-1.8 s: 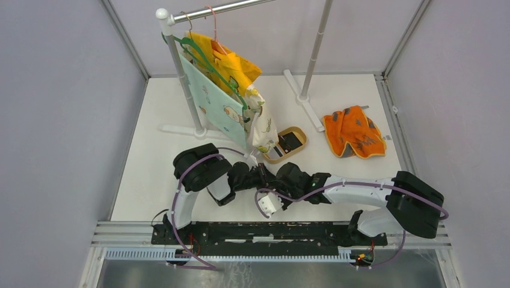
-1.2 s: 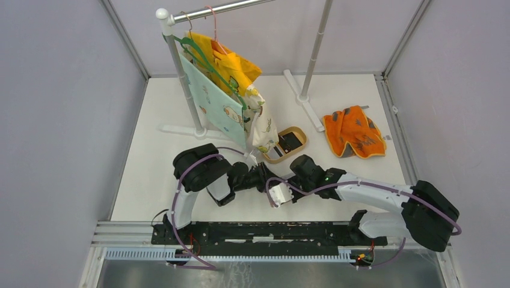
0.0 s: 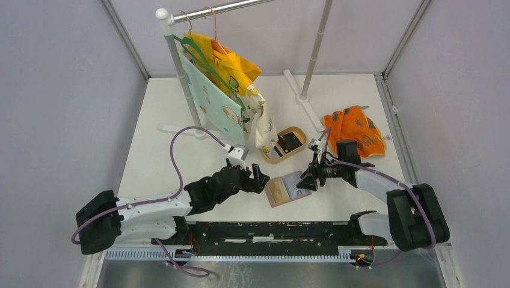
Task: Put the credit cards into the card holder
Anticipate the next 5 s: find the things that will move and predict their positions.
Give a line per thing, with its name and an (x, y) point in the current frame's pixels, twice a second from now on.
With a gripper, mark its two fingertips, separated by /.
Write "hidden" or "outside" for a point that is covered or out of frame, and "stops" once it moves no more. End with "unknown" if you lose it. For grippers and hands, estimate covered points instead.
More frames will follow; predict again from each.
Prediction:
robot's left gripper: (252, 172)/(268, 177) (266, 186)/(272, 188) (279, 187)/(282, 189) (282, 189)/(285, 190) (283, 189)/(284, 190) (284, 189)/(284, 189) (283, 188)/(283, 188) (283, 188)/(283, 188) (283, 188)/(283, 188) (281, 187)/(281, 187) (278, 188)/(278, 188)
robot's right gripper: (297, 185)/(300, 177) (297, 183)/(302, 178) (297, 183)/(300, 179) (294, 181)/(297, 178) (292, 181)/(295, 179) (292, 181)/(296, 179) (292, 180)/(297, 177) (292, 178)/(295, 177) (290, 181)/(291, 180) (288, 187)/(288, 184) (284, 192)/(282, 188)

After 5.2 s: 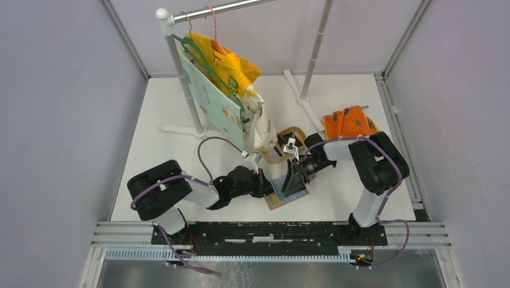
robot's left gripper: (276, 189)/(276, 189) (263, 189)/(264, 189) (253, 176)/(266, 180) (247, 173)/(263, 176) (246, 170)/(263, 172) (249, 168)/(264, 169) (254, 160)/(265, 160) stops
robot's right gripper: (284, 195)/(282, 190) (283, 194)/(283, 186) (291, 170)/(292, 147) (277, 139)/(283, 125) (277, 145)/(285, 136) (277, 148)/(285, 141) (273, 152)/(279, 148) (271, 151)/(276, 150) (266, 154)/(272, 152) (272, 151)/(277, 149) (277, 145)/(279, 144)

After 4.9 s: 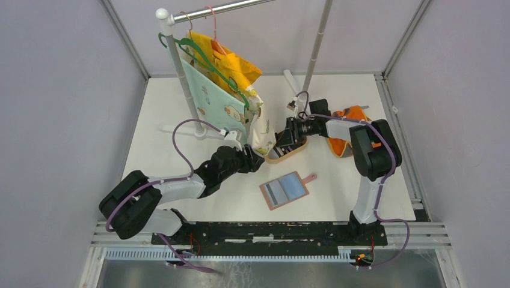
black credit card: (283, 138) (286, 136) (289, 134) (296, 150) (292, 164) (290, 169) (290, 169) (289, 170) (286, 173) (285, 175) (284, 178)
robot's left gripper: (253, 158)/(263, 159) (251, 159)/(262, 159) (247, 162)/(255, 165) (239, 158)/(248, 167) (251, 173)/(260, 184) (264, 181)/(275, 196) (268, 173)/(280, 188) (267, 175)/(279, 187) (279, 175)/(285, 184) (282, 176)/(284, 180) (282, 178)/(282, 178)
robot's right gripper: (276, 145)/(279, 144) (284, 143)/(284, 143) (293, 137)/(293, 137) (299, 153)/(299, 153) (293, 170)/(293, 170) (293, 170)/(293, 170) (292, 170)/(292, 170) (292, 170)/(292, 170) (289, 174)/(289, 174) (287, 177)/(287, 177) (290, 184)/(287, 170)

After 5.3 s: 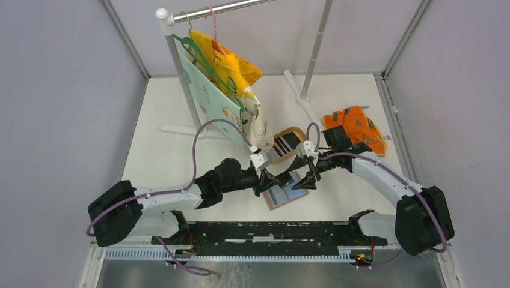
black credit card: (283, 179) (282, 188) (282, 190) (285, 184) (288, 181) (290, 183) (289, 184) (288, 185) stops
robot's left gripper: (280, 182)/(280, 182) (278, 191)/(278, 191) (279, 190)/(279, 190) (264, 184)/(270, 194) (257, 187)/(265, 191) (264, 190)/(270, 192) (268, 190)/(273, 191) (267, 189)/(271, 190) (264, 189)/(269, 190) (256, 190)/(266, 192) (256, 195)/(265, 197)
robot's right gripper: (291, 187)/(287, 171) (288, 184)/(287, 181) (285, 186)/(285, 185) (288, 178)/(288, 178) (291, 177)/(291, 177) (292, 178)/(292, 178) (293, 178)/(293, 178) (290, 180)/(290, 180) stops

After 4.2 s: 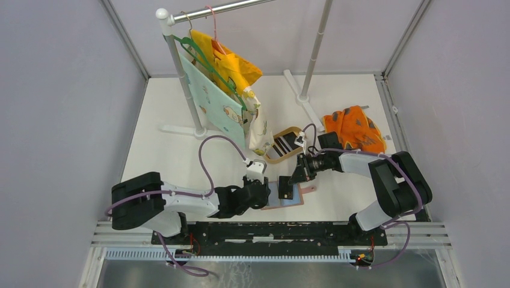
robot's left gripper: (263, 188)/(269, 190) (253, 193)/(263, 196) (258, 195)/(265, 197) (260, 193)/(266, 194) (261, 193)/(266, 193) (263, 192)/(266, 193) (265, 192)/(266, 192) stops

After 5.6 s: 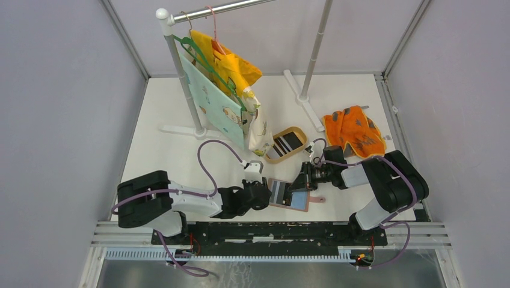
black credit card: (285, 194) (285, 194) hidden hidden hidden hidden hidden hidden (278, 181) stops
robot's left gripper: (265, 192)/(270, 192) (273, 194)/(277, 195) (299, 201)/(302, 202) (299, 199)/(301, 200) (294, 194)/(299, 196) (291, 192)/(298, 195) (283, 189)/(292, 192) (274, 185)/(288, 190) (251, 175)/(265, 178) (258, 178)/(268, 180) (264, 180)/(272, 182)
robot's right gripper: (288, 189)/(289, 189) (288, 189)/(289, 189) (288, 189)/(289, 189) (288, 189)/(289, 189) (288, 189)/(289, 189) (287, 187)/(289, 188) (287, 183)/(291, 183) (290, 176)/(294, 174) (291, 179)/(291, 179) (288, 183)/(288, 183) (286, 175)/(286, 175)

